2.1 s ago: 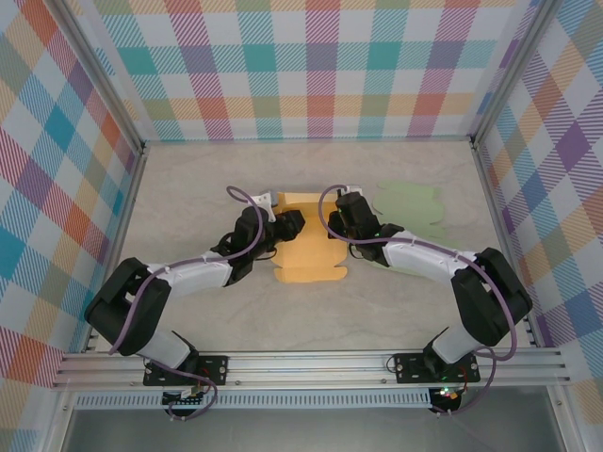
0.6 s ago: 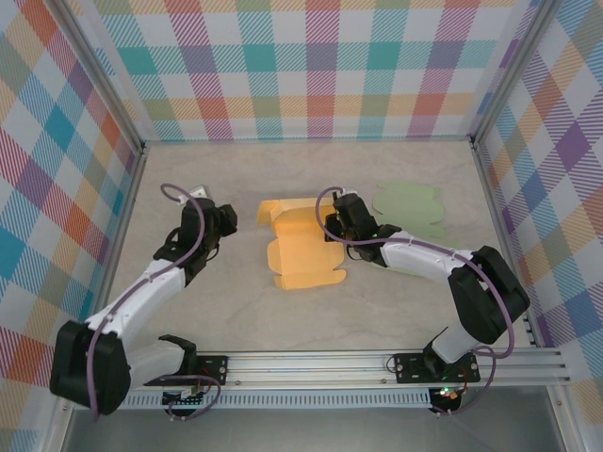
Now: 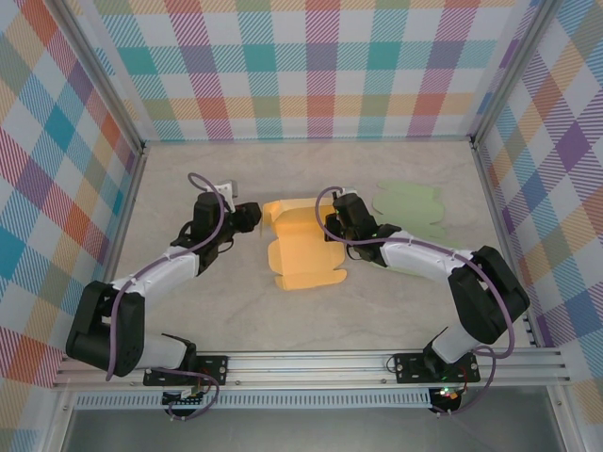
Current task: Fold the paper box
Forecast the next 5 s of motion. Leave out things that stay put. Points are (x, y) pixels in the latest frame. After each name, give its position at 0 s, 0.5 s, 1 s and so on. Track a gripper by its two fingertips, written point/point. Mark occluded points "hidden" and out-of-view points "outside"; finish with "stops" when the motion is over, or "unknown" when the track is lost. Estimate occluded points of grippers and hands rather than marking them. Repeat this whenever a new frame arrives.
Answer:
orange paper box: (305, 242) (308, 243) (309, 244) (308, 243) (305, 242) (302, 239) (294, 236) (285, 236) (280, 243) (279, 247) (288, 247)
robot's left gripper: (248, 209)/(258, 207) (266, 222)/(275, 222) (267, 225)/(276, 227) (268, 232)/(278, 236) (271, 222)/(283, 228) (276, 213)/(278, 214) (268, 205)/(270, 205) (255, 205)/(259, 204) (248, 212)/(261, 210) (247, 215)/(251, 215) (249, 216)/(260, 214)
robot's right gripper: (330, 220)/(332, 220) (330, 220)/(332, 220) (330, 220)/(332, 220) (330, 220)/(332, 220) (330, 220)/(332, 220) (330, 221)/(332, 221) (323, 221)/(324, 221) (311, 220)/(312, 220) (308, 225)/(309, 225) (304, 228)/(306, 228) (307, 234)/(309, 234)

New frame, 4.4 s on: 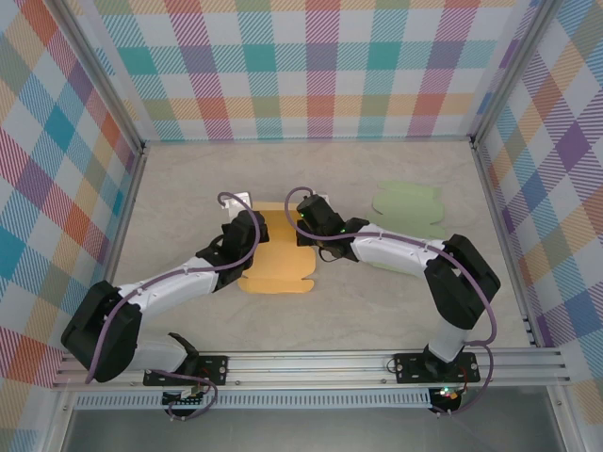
orange paper box: (277, 247) (286, 247) (295, 247) (299, 245) (301, 241) (302, 237) (303, 235) (301, 235) (297, 235) stops
robot's left gripper: (248, 214)/(252, 213) (250, 216)/(253, 216) (238, 216)/(271, 210) (215, 227)/(250, 219) (211, 232)/(245, 223) (213, 233)/(246, 222) (213, 233)/(246, 222) (209, 233)/(242, 221) (212, 232)/(245, 221) (209, 221)/(237, 210) (243, 212)/(257, 208)
robot's right gripper: (305, 227)/(306, 227) (305, 233)/(307, 233) (318, 223)/(320, 223) (325, 237)/(327, 237) (323, 235)/(325, 234) (321, 230)/(323, 229) (325, 228)/(326, 227) (324, 228)/(326, 226) (312, 229)/(330, 218) (299, 190)/(331, 176) (344, 213)/(383, 209)

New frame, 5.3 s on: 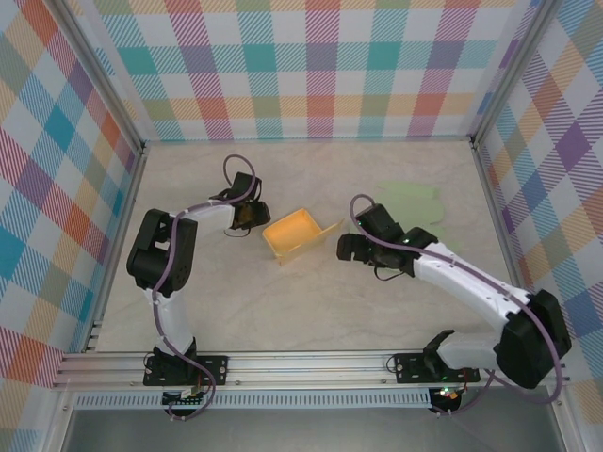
orange paper box: (295, 235) (294, 230) (296, 225) (300, 220) (303, 217) (303, 217) (304, 217) (307, 218) (313, 212) stops
robot's left gripper: (253, 219)/(263, 216) (254, 231)/(263, 228) (283, 260)/(292, 258) (274, 231)/(290, 231) (243, 204)/(262, 205) (269, 183)/(283, 191) (278, 182)/(288, 191) (282, 188)/(287, 193) (284, 194)/(285, 195) stops
robot's right gripper: (344, 248)/(375, 253) (316, 240)/(332, 249) (318, 207)/(331, 215) (354, 201)/(380, 210) (373, 210)/(403, 216) (375, 214)/(403, 222) (366, 217)/(393, 224) (348, 218)/(371, 222) (331, 221)/(350, 218) (343, 211)/(363, 207) (345, 206)/(355, 204)

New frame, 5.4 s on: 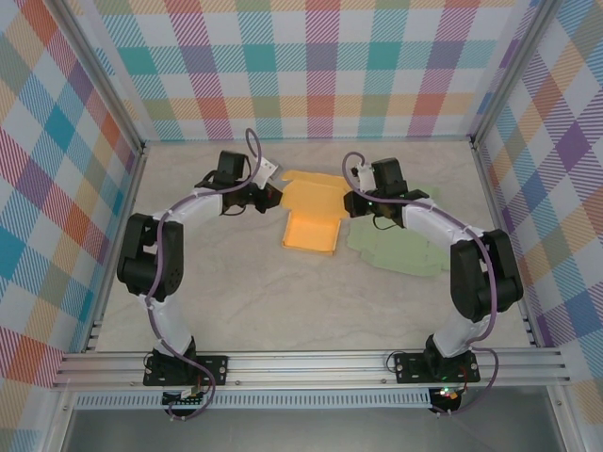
orange paper box: (314, 210) (308, 200) (301, 197) (302, 201) (299, 208) (293, 223) (291, 226) (291, 232) (293, 232) stops
robot's left gripper: (284, 196)/(284, 196) (283, 193)/(283, 193) (276, 188)/(276, 188) (279, 198)/(279, 198) (276, 206)/(276, 206) (269, 225)/(269, 225) (249, 228)/(267, 225) (226, 223)/(251, 216) (233, 213)/(267, 208) (241, 215)/(274, 210) (241, 233)/(272, 228)
robot's right gripper: (346, 201)/(347, 201) (336, 192)/(337, 192) (323, 177)/(324, 177) (321, 187)/(322, 187) (322, 200)/(323, 200) (316, 224)/(317, 224) (318, 228)/(320, 228) (310, 234)/(321, 232) (309, 229)/(341, 221) (303, 206)/(336, 199) (309, 228)/(340, 221)

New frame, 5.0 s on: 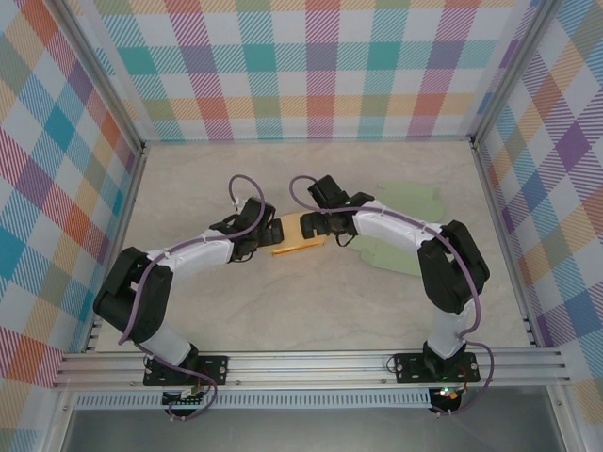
orange paper box: (296, 233) (295, 237) (295, 237) (295, 237) (287, 237) (285, 231) (283, 227) (283, 226) (293, 227) (301, 222) (304, 227)
robot's left gripper: (240, 233)/(272, 228) (244, 241)/(271, 236) (246, 237)/(269, 231) (252, 239)/(270, 233) (257, 235)/(263, 232) (256, 230)/(257, 229) (255, 230)/(256, 229) (255, 230)/(257, 229) (239, 219)/(254, 214) (270, 228)/(293, 257) (279, 228)/(293, 258)
robot's right gripper: (309, 228)/(341, 222) (310, 238)/(341, 234) (308, 229)/(337, 230) (308, 224)/(333, 232) (303, 226)/(322, 238) (298, 225)/(314, 237) (294, 220)/(305, 230) (294, 217)/(300, 223) (306, 219)/(311, 226) (316, 217)/(320, 226) (316, 221)/(320, 231)

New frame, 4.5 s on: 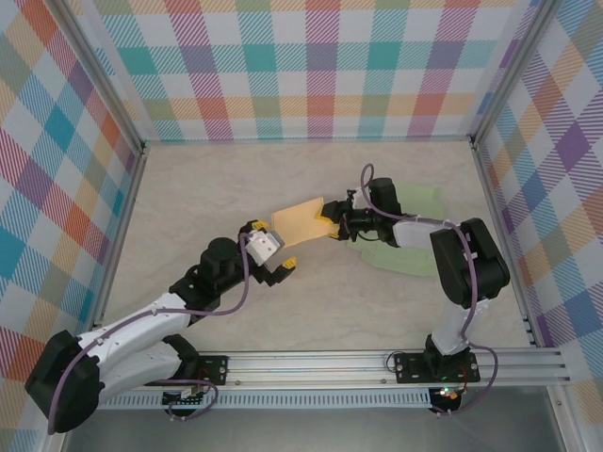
orange paper box: (301, 222) (304, 227) (303, 233) (301, 240) (303, 243) (306, 242) stops
robot's left gripper: (270, 228)/(293, 257) (279, 228)/(293, 257) (283, 229)/(289, 245) (284, 239)/(288, 252) (281, 249)/(285, 261) (288, 240)/(292, 256) stops
robot's right gripper: (316, 217)/(320, 226) (316, 221)/(320, 231) (315, 221)/(319, 232) (317, 222)/(325, 240) (341, 213)/(355, 227) (347, 231)/(368, 231) (341, 234)/(360, 228) (333, 235)/(352, 224) (331, 224)/(339, 219) (330, 220)/(331, 219) (325, 221)/(331, 218)

